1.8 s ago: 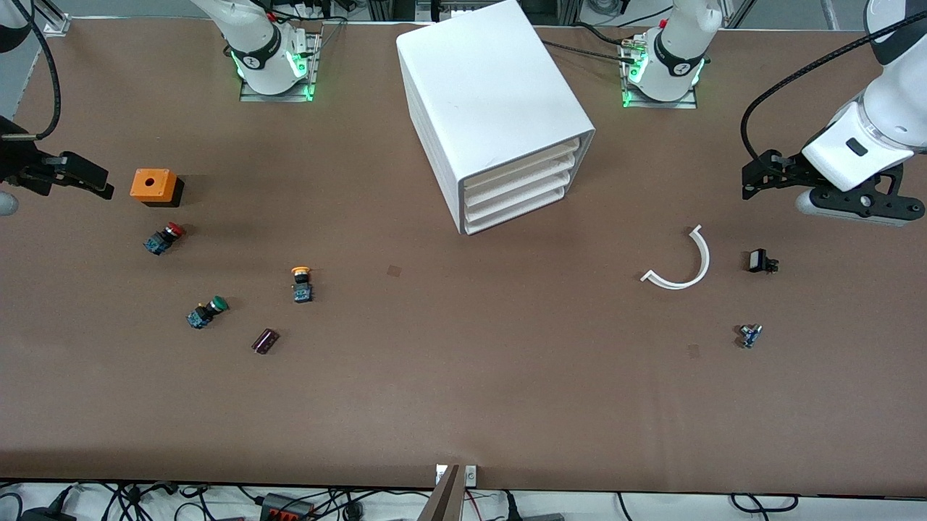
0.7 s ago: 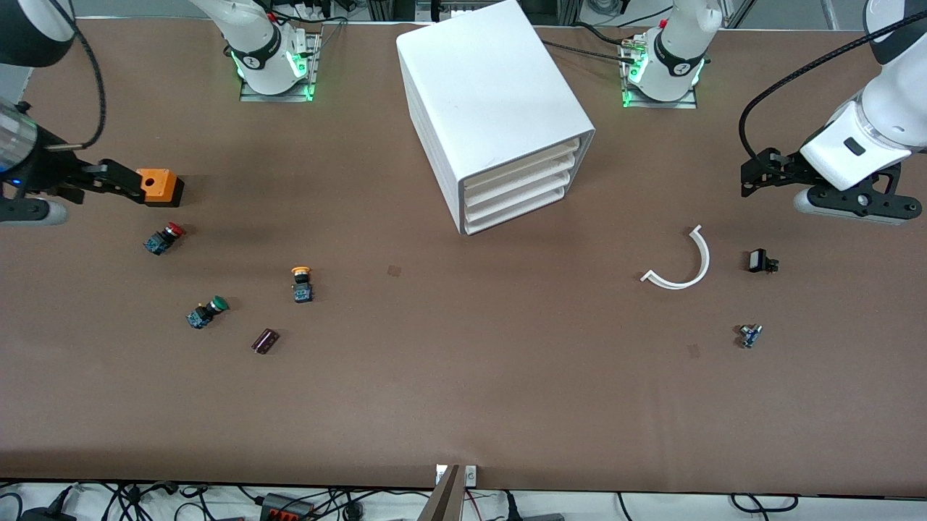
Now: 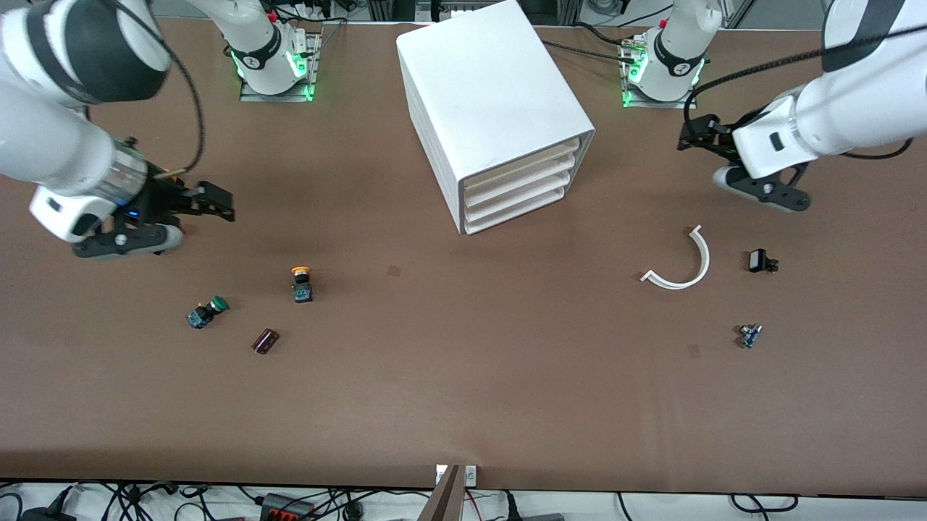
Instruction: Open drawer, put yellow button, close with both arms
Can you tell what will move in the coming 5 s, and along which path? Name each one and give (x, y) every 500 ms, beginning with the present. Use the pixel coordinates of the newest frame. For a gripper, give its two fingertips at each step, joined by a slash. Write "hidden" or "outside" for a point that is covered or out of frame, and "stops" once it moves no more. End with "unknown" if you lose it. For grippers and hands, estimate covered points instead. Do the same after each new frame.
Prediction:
yellow push button: (303, 284) (303, 284) (303, 284) (303, 284) (303, 284) (303, 284) (303, 284) (300, 292) (278, 298) (334, 281) (422, 248)
white drawer: (517, 156) (517, 156) (517, 156) (517, 156) (517, 156) (518, 157) (523, 166) (537, 189) stops
robot's left gripper: (680, 144)/(725, 162) (621, 150)/(645, 175) (584, 171)/(595, 195) (564, 162)/(570, 184) (546, 149)/(549, 165) (545, 154)/(546, 159) (553, 171)/(553, 175) (576, 212)/(577, 217) (603, 205)/(606, 227) (654, 204)/(676, 226) (662, 200)/(704, 218)
robot's right gripper: (181, 227)/(231, 218) (249, 251)/(296, 238) (254, 282)/(299, 271) (265, 292)/(307, 281) (275, 293)/(314, 284) (277, 290)/(315, 282) (285, 287)/(312, 282) (289, 294)/(306, 291) (268, 300)/(289, 297) (305, 291)/(327, 285) (415, 248)/(438, 240)

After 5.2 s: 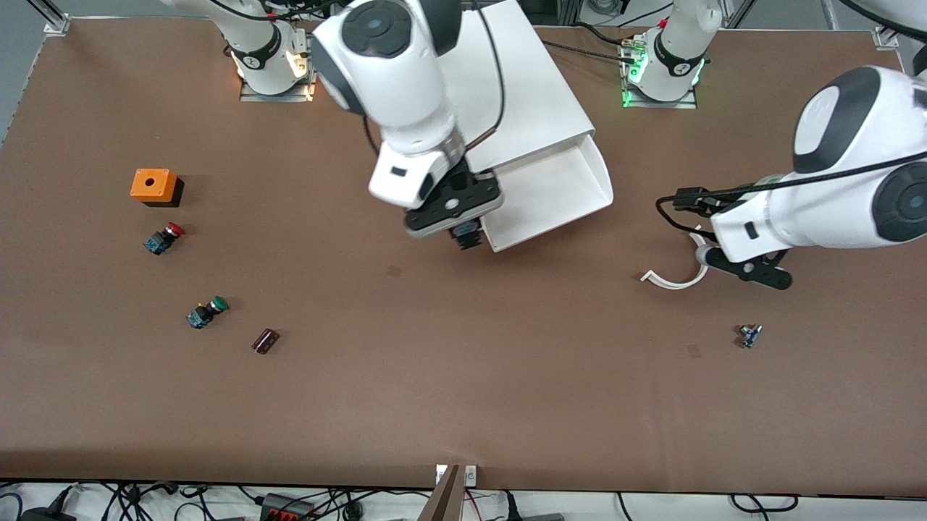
yellow push button: (465, 230) (526, 211) (530, 209) (534, 206) (537, 205) (535, 202) (535, 200) (535, 200) (535, 200) (527, 189) (519, 171)
white drawer: (537, 190) (537, 190) (537, 190) (537, 190) (537, 190) (537, 190) (537, 190) (537, 190) (537, 190) (530, 179) (521, 163)
robot's left gripper: (679, 205)/(726, 221) (707, 222)/(758, 237) (716, 228)/(770, 236) (716, 228)/(769, 236) (715, 228)/(768, 236) (708, 231)/(761, 232) (635, 254)/(683, 247) (570, 250)/(611, 239) (552, 240)/(592, 231) (538, 226)/(577, 215) (524, 201)/(564, 190)
robot's right gripper: (453, 235)/(476, 226) (512, 216)/(532, 208) (520, 207)/(539, 199) (521, 207)/(540, 199) (509, 210)/(550, 193) (431, 241)/(481, 230) (269, 299)/(322, 294) (168, 308)/(220, 307) (108, 300)/(162, 304) (30, 266)/(88, 272) (12, 242)/(72, 246)

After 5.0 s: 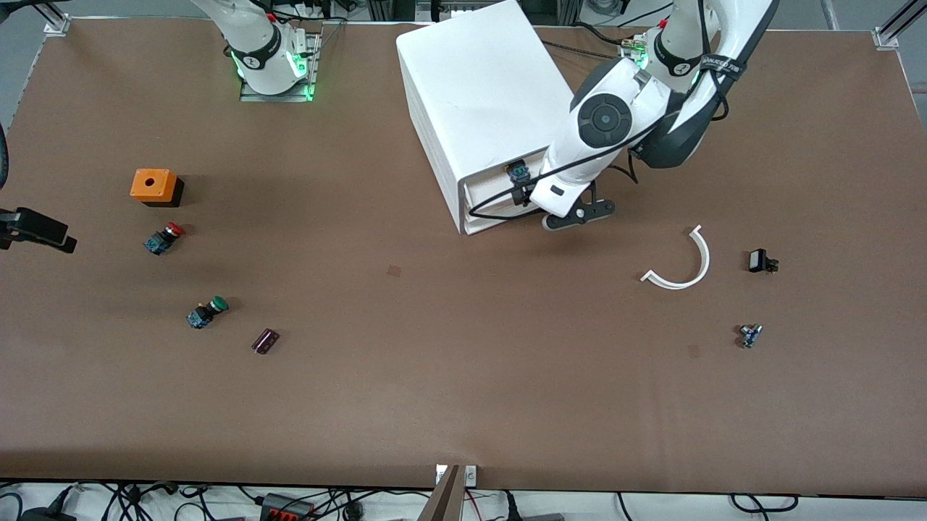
robot's left gripper: (525, 201)/(564, 191) (515, 187)/(553, 175) (512, 181)/(551, 169) (536, 196)/(577, 185) (613, 222)/(661, 220) (699, 219)/(756, 226) (770, 213)/(827, 224) (749, 215)/(802, 220) (746, 181)/(802, 188) stops
robot's right gripper: (12, 243)/(71, 247) (14, 220)/(74, 224) (30, 210)/(87, 214) (31, 203)/(88, 207) (30, 200)/(88, 205) (30, 200)/(88, 205) (30, 202)/(88, 207) (35, 203)/(92, 207) stops

